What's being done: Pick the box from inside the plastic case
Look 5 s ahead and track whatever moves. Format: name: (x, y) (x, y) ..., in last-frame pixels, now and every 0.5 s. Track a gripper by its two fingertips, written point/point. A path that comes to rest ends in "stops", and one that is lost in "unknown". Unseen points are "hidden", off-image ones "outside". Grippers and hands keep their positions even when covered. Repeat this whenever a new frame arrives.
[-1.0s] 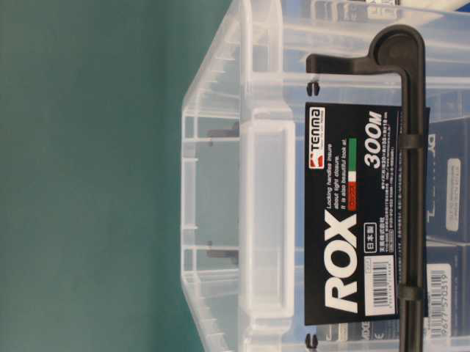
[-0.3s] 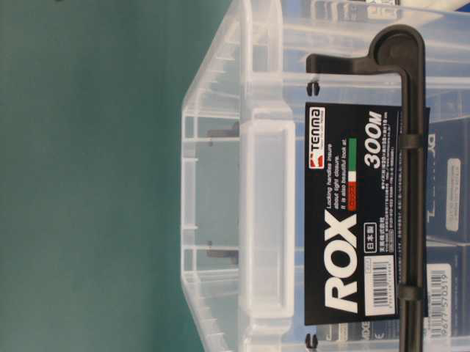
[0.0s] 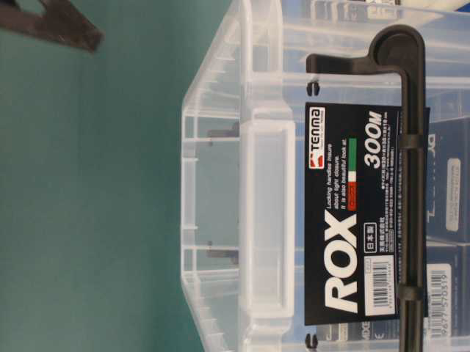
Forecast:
small black box with barcode label: (388, 308) (388, 308) (388, 308) (388, 308) (388, 308) (386, 306) (374, 296) (327, 264) (215, 176) (103, 87) (40, 1)
black robot gripper: (98, 43)/(90, 41) (140, 170)/(131, 167) (196, 218)/(181, 213) (269, 266)/(244, 249) (335, 300)/(297, 271) (377, 312)/(337, 280) (382, 303)/(352, 281) (377, 295)/(351, 275) outside outside outside

